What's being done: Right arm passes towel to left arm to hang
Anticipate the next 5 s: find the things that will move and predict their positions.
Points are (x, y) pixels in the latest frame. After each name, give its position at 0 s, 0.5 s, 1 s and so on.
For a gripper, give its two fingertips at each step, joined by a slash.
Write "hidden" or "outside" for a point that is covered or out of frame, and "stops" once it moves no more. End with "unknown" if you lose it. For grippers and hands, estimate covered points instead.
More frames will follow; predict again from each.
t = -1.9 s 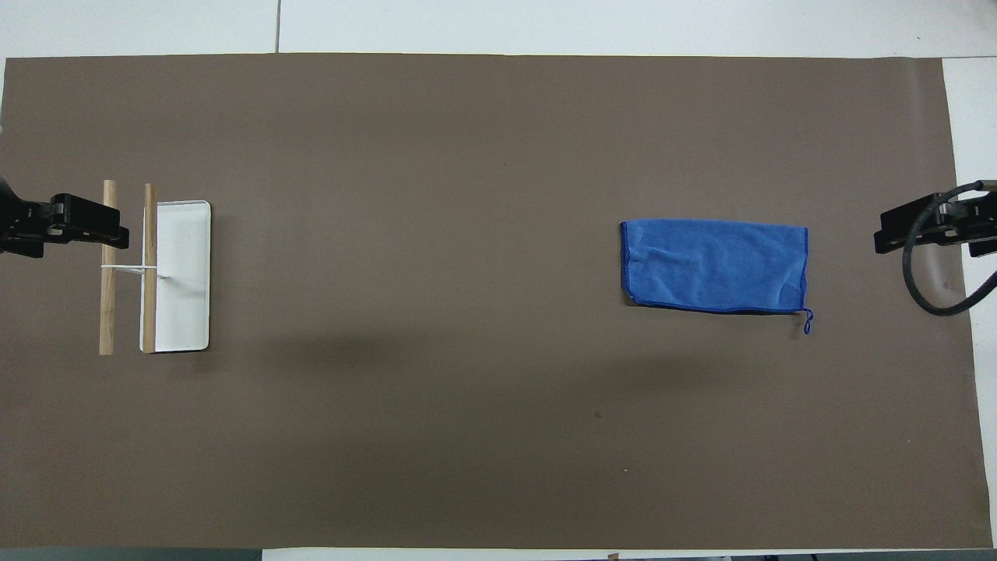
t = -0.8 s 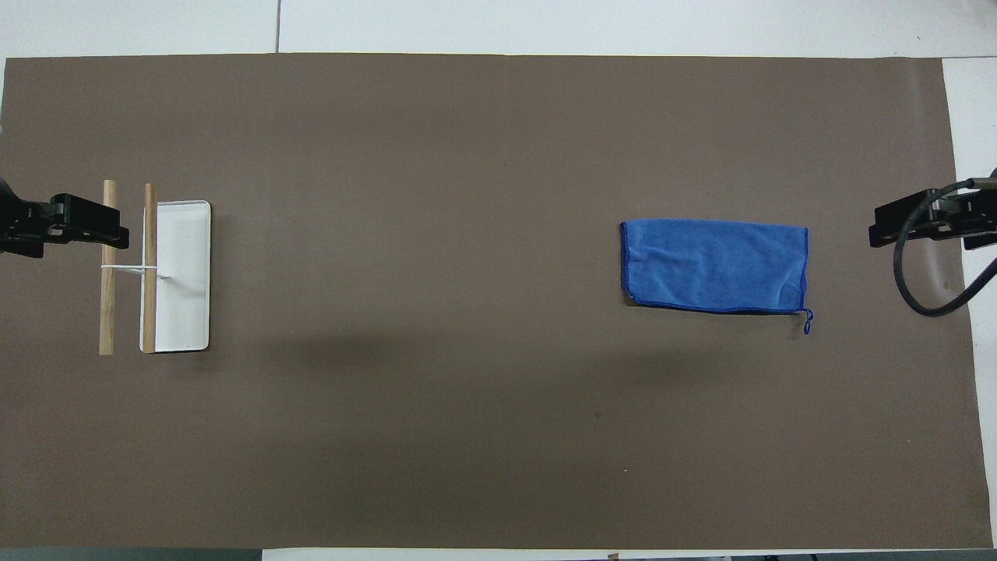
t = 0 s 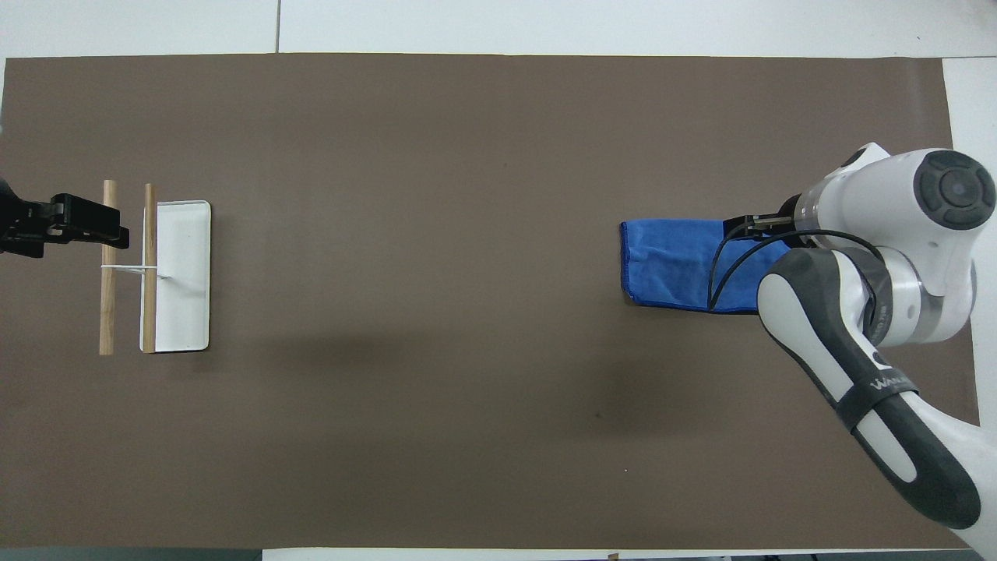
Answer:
blue towel: (715, 266) (715, 266) (716, 266) (721, 265) (730, 236) (639, 199) (475, 187) (371, 195) (339, 191) (313, 215) (312, 218)
robot's left gripper: (117, 237)/(36, 246) (117, 237)/(36, 246) (117, 237)/(36, 246) (117, 237)/(36, 246) (117, 237)/(36, 246) (117, 237)/(36, 246) (117, 237)/(36, 246) (117, 237)/(36, 246) (119, 241)/(39, 250) (177, 219)/(109, 247) (228, 201)/(195, 264)
robot's right gripper: (785, 235)/(727, 236) (778, 270)/(725, 276) (771, 272)/(722, 277) (753, 270)/(745, 271) (766, 231)/(764, 231) (655, 193)/(653, 192) (478, 159)/(476, 156) (385, 162)/(384, 159) (359, 161)/(358, 158) (328, 186)/(328, 182) (327, 187)/(326, 184)

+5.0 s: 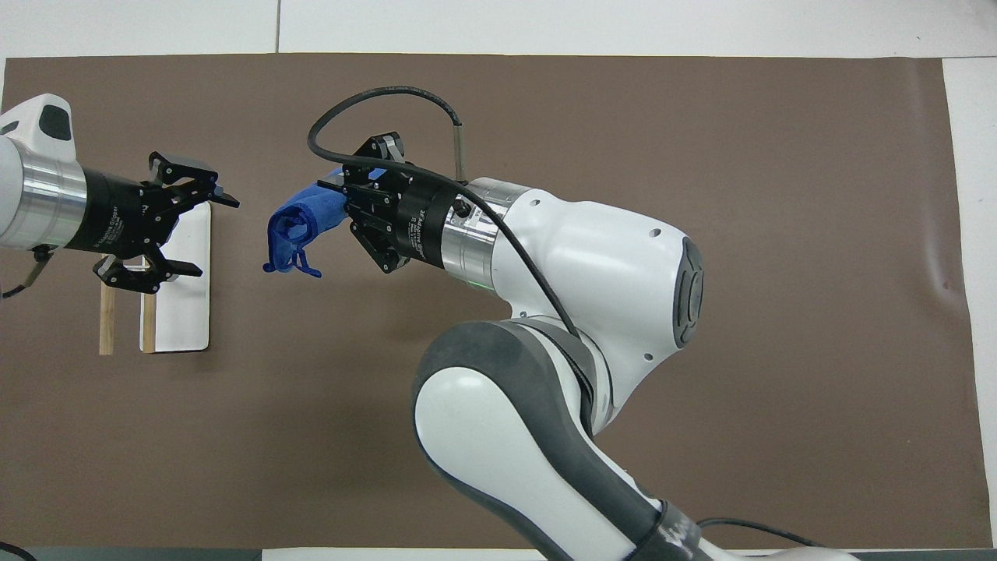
blue towel: (312, 218) (312, 218) (313, 218) (313, 215) (313, 215) (319, 232) (252, 230) (222, 243) (162, 251) (131, 258) (113, 262)
robot's left gripper: (228, 201)/(195, 264) (267, 206)/(264, 278) (282, 199)/(299, 268) (298, 200)/(308, 230) (294, 202)/(295, 204) (272, 189)/(273, 191) (240, 187)/(240, 189) (188, 201)/(187, 203) (111, 208)/(110, 210) (34, 234)/(33, 236) (3, 216)/(2, 217)
robot's right gripper: (327, 187)/(326, 184) (328, 186)/(327, 183) (328, 187)/(328, 183) (329, 187)/(328, 184) (329, 187)/(329, 183) (379, 210)/(359, 151) (532, 191)/(491, 147) (652, 203)/(604, 178) (733, 203)/(672, 192) (811, 205)/(738, 195) (934, 216)/(848, 205)

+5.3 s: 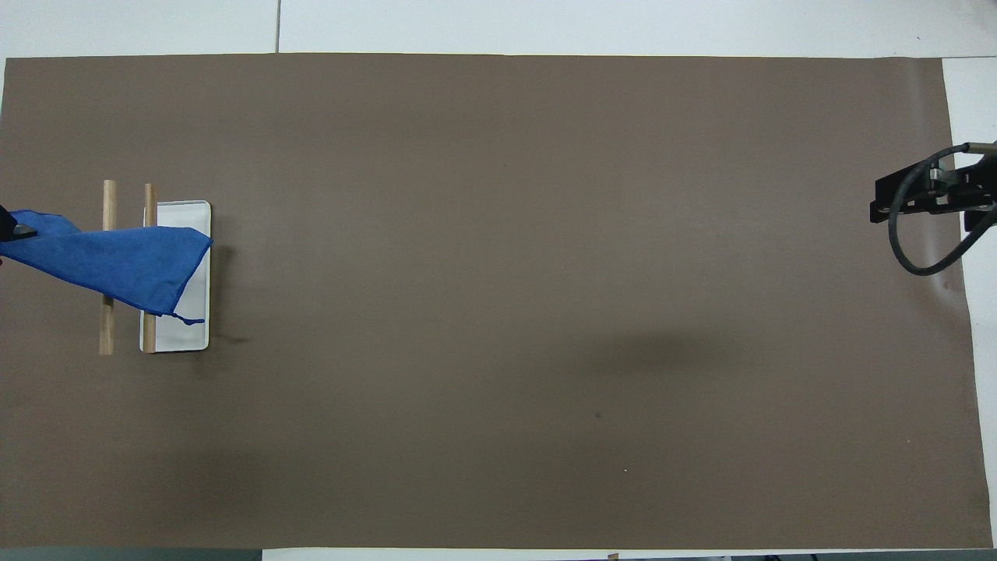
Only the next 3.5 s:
blue towel: (115, 262) (128, 270) (130, 271) stops
robot's left gripper: (19, 229)/(18, 230) (53, 260)/(53, 262) (36, 238)/(23, 274) (28, 199)/outside (114, 185)/(50, 210) (139, 207)/(65, 216) (127, 234)/(50, 237) (128, 247)/(52, 248)
robot's right gripper: (966, 222)/(877, 213) (966, 240)/(878, 231) stops

